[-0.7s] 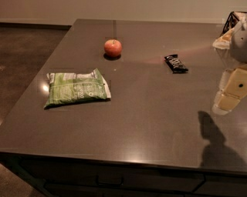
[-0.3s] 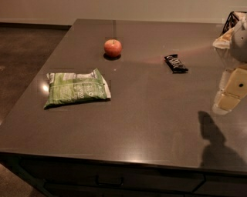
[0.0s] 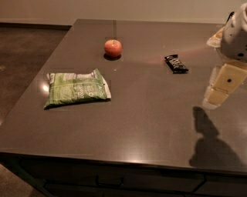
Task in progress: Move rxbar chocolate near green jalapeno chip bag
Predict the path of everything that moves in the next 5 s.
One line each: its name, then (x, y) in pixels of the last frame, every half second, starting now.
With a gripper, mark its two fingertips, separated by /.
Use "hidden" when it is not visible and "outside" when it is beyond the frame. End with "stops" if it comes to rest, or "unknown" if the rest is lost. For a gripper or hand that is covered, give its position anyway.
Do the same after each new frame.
robot gripper: (209, 106)/(208, 43) (189, 92)/(200, 38) (176, 81)/(196, 35) (167, 72)/(196, 33) (163, 65)/(197, 32) (163, 61)/(201, 34) (164, 60)/(203, 38) (166, 60)/(204, 44) (167, 64)/(200, 51) (168, 67)/(194, 56) (169, 66)/(186, 58)

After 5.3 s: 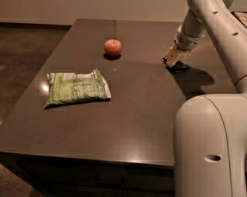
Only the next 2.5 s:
black rxbar chocolate bar: (175, 64) (170, 63) (155, 66) (139, 72) (123, 82) (119, 85)
robot gripper: (170, 66)/(181, 60) (164, 65)/(173, 59) (151, 68)/(158, 62) (135, 76)/(142, 69) (120, 87)/(125, 78) (117, 90)/(121, 82)

